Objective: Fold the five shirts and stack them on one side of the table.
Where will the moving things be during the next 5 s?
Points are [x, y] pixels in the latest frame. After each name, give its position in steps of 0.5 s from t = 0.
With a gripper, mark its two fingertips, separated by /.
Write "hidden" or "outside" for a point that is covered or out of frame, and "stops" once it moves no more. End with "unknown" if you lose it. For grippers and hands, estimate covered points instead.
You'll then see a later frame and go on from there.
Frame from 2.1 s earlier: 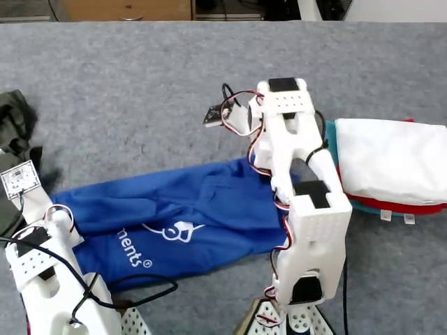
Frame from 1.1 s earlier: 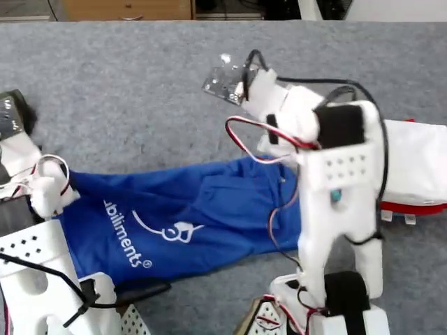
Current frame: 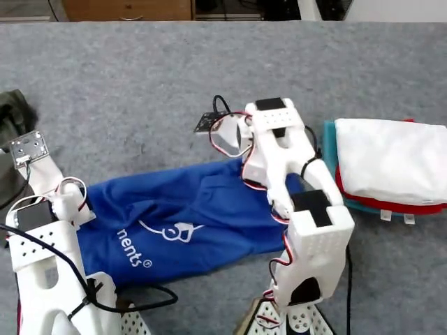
blue T-shirt: [186, 219] [187, 218] [188, 216] [190, 211] [190, 194] [197, 170] [224, 163] [244, 159] [239, 166] [212, 156] [190, 136]
left gripper: [73, 211]/[90, 204] [84, 213]/[90, 209] [83, 210]/[89, 206] [76, 200]/[82, 196] [47, 169]/[54, 166] [15, 136]/[23, 133] [7, 148]/[13, 144] [0, 162]/[6, 158] [0, 179]/[7, 175] [6, 148]/[14, 145] [33, 92]/[41, 89]
right gripper: [263, 187]/[273, 172] [274, 181]/[277, 175] [277, 167]/[281, 162] [285, 144]/[290, 138] [309, 102]/[315, 98] [359, 49]/[366, 46] [406, 59]/[411, 55] [442, 58]/[446, 54] [417, 19]/[432, 16] [331, 5]/[356, 0] [264, 3]/[275, 0]

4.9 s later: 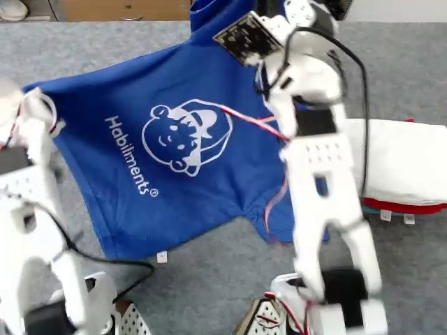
blue T-shirt: [190, 138] [194, 140] [199, 152] [204, 163] [199, 173] [200, 175] stops
left gripper: [29, 98]/[37, 95] [49, 98]/[56, 95] [64, 121]/[72, 118] [80, 146]/[87, 143] [101, 191]/[108, 189] [101, 212]/[108, 210] [97, 219]/[104, 217] [100, 222]/[108, 219] [101, 232]/[125, 231] [72, 208]/[96, 201] [83, 179]/[106, 168]
right gripper: [267, 3]/[279, 0] [265, 20]/[274, 17] [273, 46]/[281, 42] [281, 75]/[287, 70] [284, 146]/[290, 141] [301, 186]/[307, 181] [307, 200]/[313, 195] [303, 211]/[310, 206] [302, 222]/[320, 209] [301, 223]/[319, 209] [288, 174]/[307, 160]

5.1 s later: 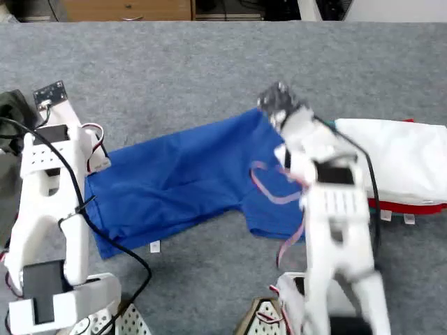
left gripper: [85, 175]/[108, 164] [83, 182]/[95, 174] [77, 184]/[85, 177] [73, 179]/[88, 172] [89, 217]/[109, 211] [93, 245]/[114, 244] [80, 249]/[102, 244] [88, 227]/[111, 225] [96, 239]/[119, 241] [79, 218]/[101, 221] [73, 238]/[94, 240]
right gripper: [286, 166]/[305, 153] [284, 145]/[302, 133] [288, 136]/[303, 127] [288, 134]/[304, 124] [287, 167]/[305, 156] [293, 193]/[311, 180] [296, 193]/[313, 179] [298, 179]/[315, 167] [294, 170]/[310, 158] [296, 163]/[311, 150] [299, 207]/[307, 188]

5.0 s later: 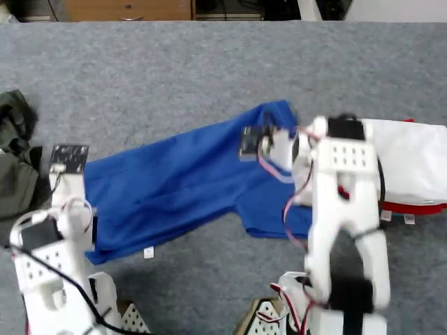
left gripper: [73, 238]/[94, 240] [64, 255]/[85, 251] [60, 248]/[80, 244] [60, 248]/[80, 244] [55, 252]/[74, 248] stops
right gripper: [299, 207]/[307, 188] [291, 243]/[293, 221] [289, 236]/[291, 225] [286, 232]/[288, 225] [285, 198]/[286, 192] [277, 162]/[278, 156] [276, 148]/[279, 138] [291, 150]/[295, 131] [275, 170]/[280, 154] [283, 152]/[286, 145] [291, 138]/[294, 132]

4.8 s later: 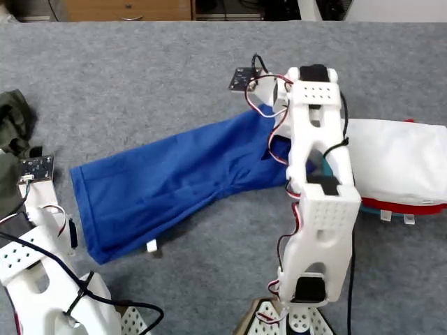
left gripper: [56, 252]/[75, 248] [56, 252]/[75, 248] [57, 253]/[76, 249] [61, 252]/[80, 247] [66, 238]/[86, 232] [89, 230]/[109, 227] [92, 236]/[112, 233] [92, 237]/[112, 234] [92, 240]/[112, 237] [90, 238]/[111, 236] [92, 195]/[114, 192]
right gripper: [284, 144]/[286, 138] [303, 128]/[307, 122] [304, 125]/[309, 116] [277, 135]/[285, 119] [285, 156]/[292, 139] [274, 201]/[279, 183] [253, 172]/[257, 159] [243, 160]/[246, 151] [241, 156]/[245, 146] [240, 143]/[248, 129] [276, 124]/[290, 113]

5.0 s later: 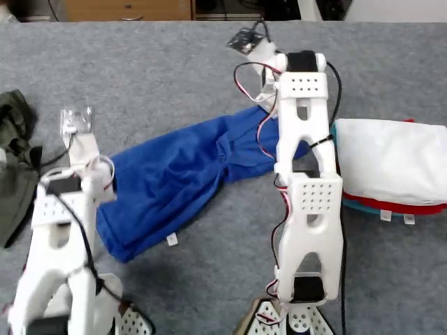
blue T-shirt: [187, 171] [187, 171] [187, 171] [187, 171] [185, 171] [177, 172] [168, 172] [178, 166] [196, 160] [204, 158] [213, 157]
left gripper: [94, 196]/[115, 193] [71, 178]/[90, 170] [47, 163]/[66, 154] [70, 188]/[86, 183] [85, 206]/[99, 203] [74, 194]/[85, 191] [62, 183]/[70, 179] [107, 157]/[113, 155] [171, 133]/[179, 133] [213, 128]/[224, 126] [254, 124]/[269, 119]
right gripper: [276, 124]/[289, 112] [281, 131]/[295, 120] [281, 126]/[295, 115] [300, 111]/[315, 101] [318, 100]/[334, 90] [333, 99]/[349, 90] [347, 97]/[364, 89] [358, 97]/[375, 89] [363, 97]/[380, 89] stops

